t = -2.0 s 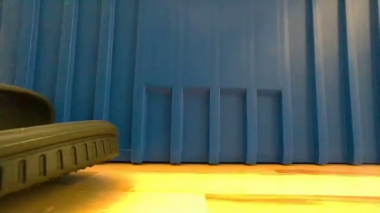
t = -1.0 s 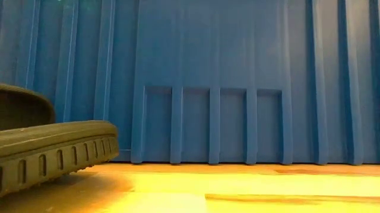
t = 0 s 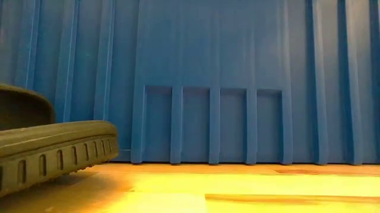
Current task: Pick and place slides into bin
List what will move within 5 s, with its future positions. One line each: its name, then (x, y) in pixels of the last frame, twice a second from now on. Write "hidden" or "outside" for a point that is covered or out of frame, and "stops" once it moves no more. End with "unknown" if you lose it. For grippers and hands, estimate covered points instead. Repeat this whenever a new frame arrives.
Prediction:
black slide sandal: (47, 141) (47, 141) (47, 141) (47, 141) (47, 141) (35, 101) (23, 60) hidden hidden hidden hidden

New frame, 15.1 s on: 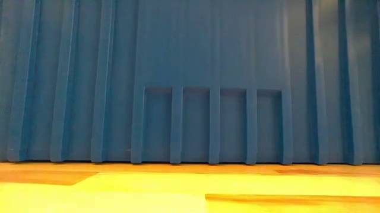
blue plastic bin: (205, 80) (205, 80) (205, 80) (205, 80) (204, 80) (204, 80) (204, 80) (204, 80) (190, 80) (179, 80) (167, 80)

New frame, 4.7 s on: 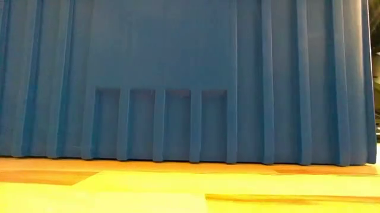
blue plastic bin: (175, 80) (161, 80) stops

